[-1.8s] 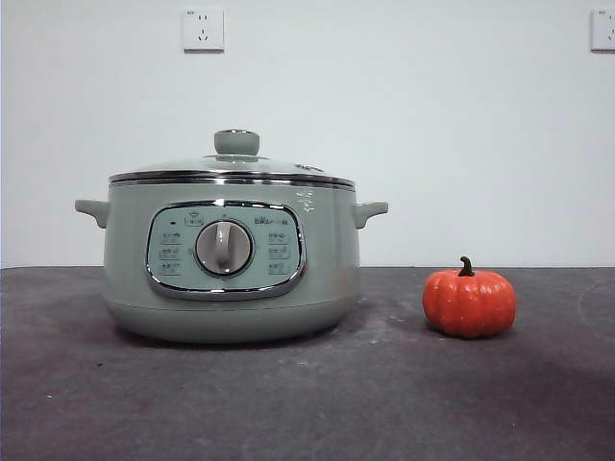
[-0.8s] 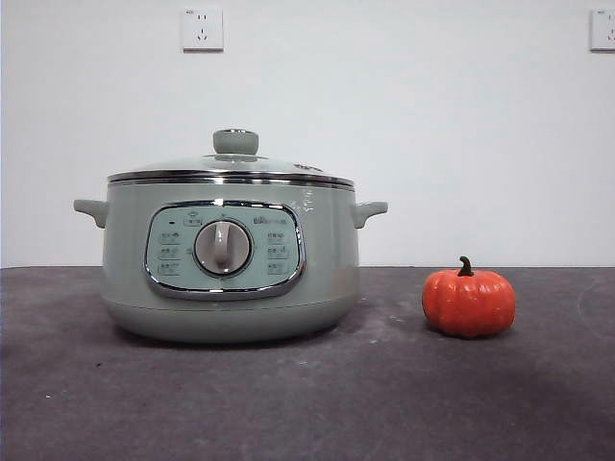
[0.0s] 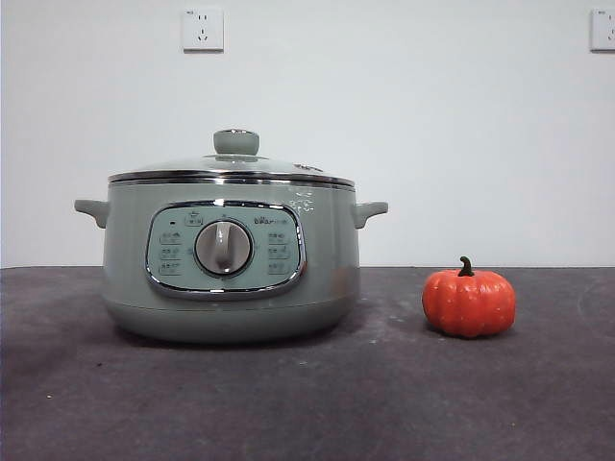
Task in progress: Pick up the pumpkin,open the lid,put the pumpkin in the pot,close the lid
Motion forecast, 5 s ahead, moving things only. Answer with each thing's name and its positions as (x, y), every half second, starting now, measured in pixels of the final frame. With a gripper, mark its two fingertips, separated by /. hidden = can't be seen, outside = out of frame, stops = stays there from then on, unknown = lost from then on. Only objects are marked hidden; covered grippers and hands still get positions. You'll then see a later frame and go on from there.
small orange pumpkin: (469, 302) (469, 302) (469, 302) (469, 302) (469, 302) (470, 299) (487, 189) (534, 60) (553, 31) stops
left gripper: outside outside outside outside outside outside (28, 23)/(72, 0) (137, 67)/(191, 37) (206, 131)/(268, 107) (216, 151)/(265, 142) (216, 150)/(259, 144)
right gripper: outside outside outside (443, 206)/(521, 222) (433, 261)/(512, 264) (430, 297)/(505, 289) (451, 184)/(525, 181) (494, 48)/(572, 49) (512, 18)/(589, 19) stops

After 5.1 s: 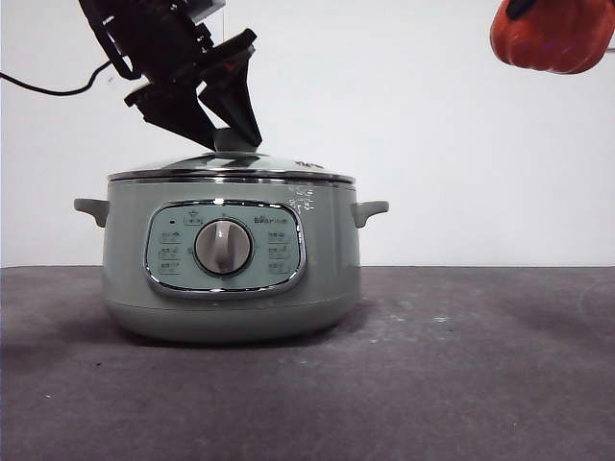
small orange pumpkin: (552, 31) (431, 58) (320, 96) (251, 167) hidden hidden hidden hidden hidden hidden hidden
glass pot lid with green knob: (232, 162) (151, 45) hidden hidden hidden hidden hidden (205, 93) (223, 140) (230, 158) (232, 163)
left gripper: (216, 150)/(258, 144) outside outside outside outside outside outside (186, 67)/(232, 62) (208, 121)/(251, 117) (215, 144)/(258, 140) (213, 148)/(263, 138)
right gripper: (510, 17)/(588, 18) (395, 41)/(470, 58) (289, 81)/(356, 100) (220, 156)/(280, 163) (205, 215)/(265, 215) (202, 226)/(270, 228) outside outside outside outside outside

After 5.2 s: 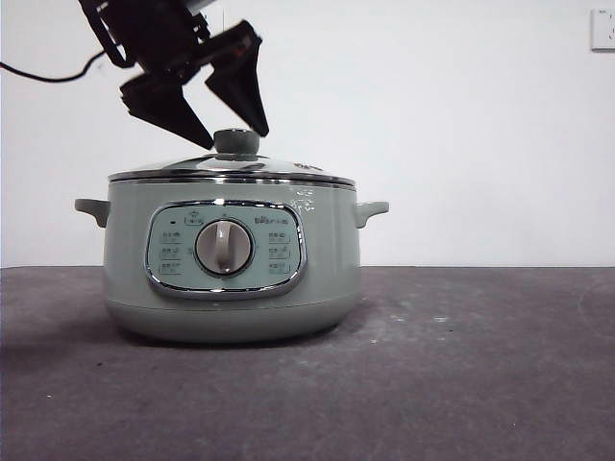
left gripper: (210, 148)/(265, 134) (166, 62)/(229, 31) outside outside outside outside outside outside outside outside outside

